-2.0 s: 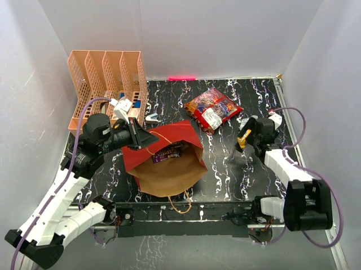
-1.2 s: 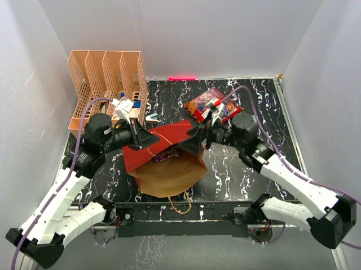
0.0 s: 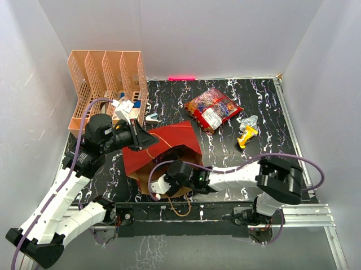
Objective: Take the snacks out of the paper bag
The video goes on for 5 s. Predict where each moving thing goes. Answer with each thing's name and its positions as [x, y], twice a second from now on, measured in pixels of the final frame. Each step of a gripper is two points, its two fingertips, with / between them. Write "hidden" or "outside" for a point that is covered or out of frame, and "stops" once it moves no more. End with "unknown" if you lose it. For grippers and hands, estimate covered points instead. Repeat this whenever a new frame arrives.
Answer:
purple candy packet: [166, 154] hidden hidden hidden [160, 175] [170, 161] [230, 108] hidden [254, 140] stops
robot's right gripper: [171, 175]/[164, 158] [166, 158]/[161, 144] [162, 152]/[161, 147] [160, 152]/[160, 150] [164, 168]/[164, 166] [175, 169]/[175, 167] [230, 106]/[232, 106] [262, 127]/[264, 128] [261, 139]/[262, 140] [258, 129]/[268, 142] [231, 117]/[245, 123]

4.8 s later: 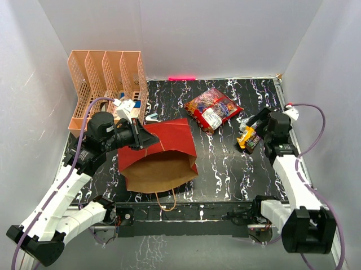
red paper bag: [158, 156] [158, 156] [158, 156] [158, 156] [159, 154] [161, 150] [162, 149] [163, 152] [163, 155] [161, 155] [157, 156]
dark brown snack bar: hidden hidden hidden hidden hidden hidden hidden hidden [164, 170] [185, 136] [224, 106]
robot's right gripper: [250, 119]/[266, 131] [190, 131]/[199, 123] [157, 191]/[155, 165] [161, 165]/[159, 148] [160, 145]/[162, 133] [164, 144]/[170, 132] [165, 143]/[167, 140] [162, 154]/[163, 152] [169, 177]/[169, 174] [191, 132]/[193, 130] [228, 114]/[230, 115]

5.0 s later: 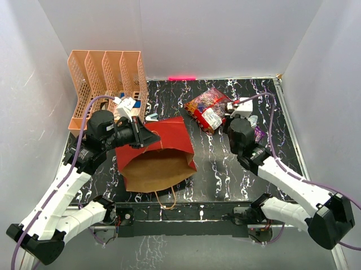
dark brown snack bar: [227, 106] [231, 117] [235, 128] [235, 133] stops
robot's right gripper: [228, 115]/[230, 115] [250, 119]/[252, 120] [241, 127]/[242, 129] [237, 116]/[247, 130] [215, 112]/[227, 109] [164, 186]/[164, 159] [160, 166]/[160, 148] [152, 149]/[155, 137] [154, 137]/[160, 125] [150, 135]/[155, 126] [152, 132]/[153, 130]

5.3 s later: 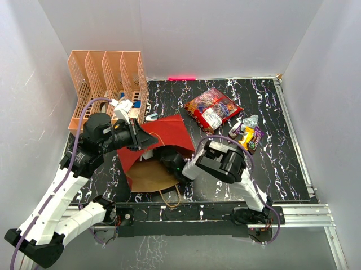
silver snack packet: hidden hidden [173, 177] [211, 120] [239, 115] [247, 116] [249, 121] [253, 123] hidden [253, 123] [253, 123]
robot's right gripper: [156, 138]/[157, 136] [157, 155]/[157, 153] [170, 176]/[170, 174] [216, 119]/[218, 118] [245, 115]/[247, 116] [252, 116]/[253, 117] [247, 116]/[256, 124] [245, 104]/[262, 114] [223, 104]/[230, 110] [179, 143]/[187, 127] [168, 184]/[169, 159]

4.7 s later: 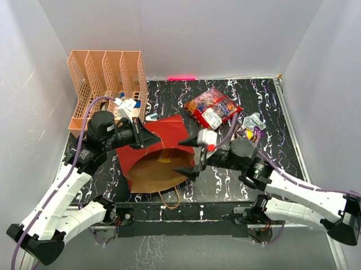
red paper bag: [157, 155] [157, 155] [156, 153] [158, 149] [159, 148] [160, 148] [158, 148] [156, 147] [157, 151] [157, 154] [157, 154]
yellow snack packet: [166, 155] [166, 155] hidden [167, 146] hidden hidden hidden hidden hidden [165, 164] [182, 139]
robot's right gripper: [172, 168]/[178, 143] [166, 181]/[166, 158] [160, 178]/[160, 157] [154, 164]/[167, 149] [153, 157]/[170, 147] [154, 151]/[171, 143] [156, 144]/[171, 141] [160, 143]/[164, 142] [159, 158]/[163, 156] [170, 177]/[172, 173] [176, 155]/[179, 150]

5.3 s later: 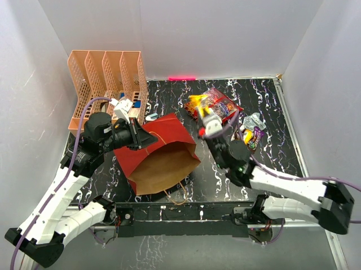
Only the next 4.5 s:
yellow snack packet: [199, 103] hidden hidden [246, 133] stops
robot's right gripper: [198, 112]/[203, 109] [244, 107]/[248, 109] [250, 118]/[253, 121] [247, 123]/[255, 129] [234, 114]/[251, 121] [178, 150]/[186, 133] [161, 183]/[162, 160] [148, 171]/[150, 156] [138, 166]/[139, 152] [129, 155]/[128, 142]

